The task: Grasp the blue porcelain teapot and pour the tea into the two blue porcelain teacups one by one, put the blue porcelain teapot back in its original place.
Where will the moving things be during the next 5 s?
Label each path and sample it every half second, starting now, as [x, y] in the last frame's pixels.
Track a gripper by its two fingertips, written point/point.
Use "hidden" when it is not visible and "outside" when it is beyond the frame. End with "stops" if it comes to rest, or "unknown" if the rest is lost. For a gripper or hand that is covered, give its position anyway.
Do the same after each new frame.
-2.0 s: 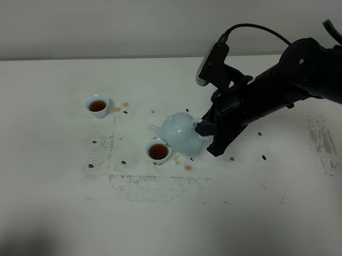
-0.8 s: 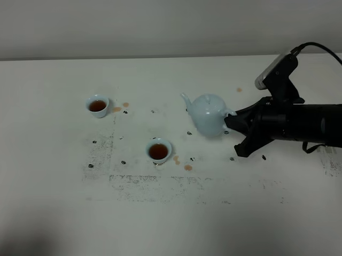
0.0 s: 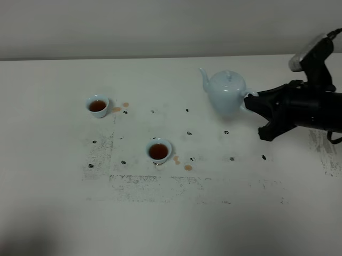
pale blue porcelain teapot: [227, 92] [252, 91] [256, 87] [255, 71] [251, 61] [252, 59] [247, 55] [235, 58] [230, 77] [237, 61] [237, 46]
black robot gripper: [245, 101]/[249, 95] [271, 102]/[275, 96] [275, 99]/[279, 93] [274, 85]/[279, 78] [272, 72]/[277, 65] [272, 69]/[278, 62] [266, 60]/[272, 53] [253, 57]/[259, 50] [244, 71]/[250, 64] [247, 57]/[253, 52] [245, 50]/[252, 44]

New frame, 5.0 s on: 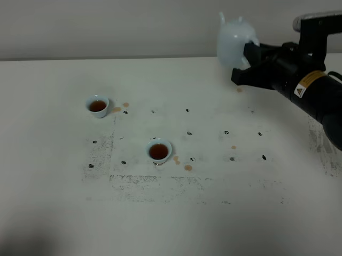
pale blue porcelain teapot: [237, 44] [248, 73] [259, 102] [266, 113] [267, 117] [266, 118] [266, 119] [266, 120] stops
black robot gripper: [245, 49]/[252, 44] [257, 79]/[264, 75] [269, 110]/[276, 106] [275, 120]/[281, 117] [275, 123]/[281, 120] [275, 125]/[281, 122] [274, 126]/[281, 123] [274, 128]/[281, 125] [272, 128]/[283, 124] [272, 128]/[290, 122] [280, 106]/[304, 101]

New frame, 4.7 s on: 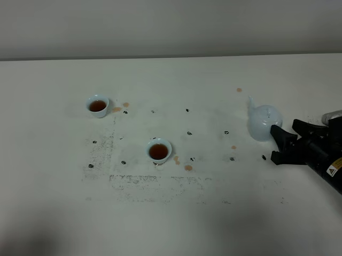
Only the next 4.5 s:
black robot gripper: [272, 127]/[294, 122] [285, 90]/[310, 85] [275, 60]/[301, 55] [265, 29]/[291, 25] [266, 21]/[294, 15] outside outside outside outside outside

